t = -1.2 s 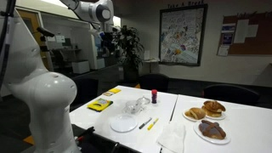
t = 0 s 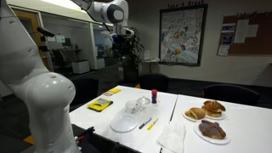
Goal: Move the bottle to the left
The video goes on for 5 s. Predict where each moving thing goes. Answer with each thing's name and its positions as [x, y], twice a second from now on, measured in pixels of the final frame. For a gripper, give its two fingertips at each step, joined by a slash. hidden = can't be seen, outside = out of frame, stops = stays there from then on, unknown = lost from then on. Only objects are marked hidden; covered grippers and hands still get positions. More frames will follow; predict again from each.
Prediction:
black robot gripper: [116, 61]/[128, 60] [130, 73]/[141, 73] [140, 81]/[151, 82] [140, 85]/[152, 86] [142, 85]/[156, 85] [143, 86]/[157, 87] [144, 88]/[157, 88] [146, 89]/[158, 90] [149, 89]/[161, 90] [149, 91]/[160, 92] [149, 93]/[160, 94]

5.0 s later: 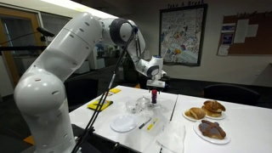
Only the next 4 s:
small dark bottle with red cap: [154, 96] [155, 96] [152, 91] [144, 87] [132, 88] [124, 91] [122, 93] stops
black robot gripper: [149, 93]/[160, 94] [152, 93]/[158, 94] [149, 88]/[156, 89] [141, 85]/[147, 85] [129, 85]/[135, 86] [121, 89]/[127, 89] [119, 90]/[125, 90] [119, 91]/[125, 90] [119, 92]/[127, 91]

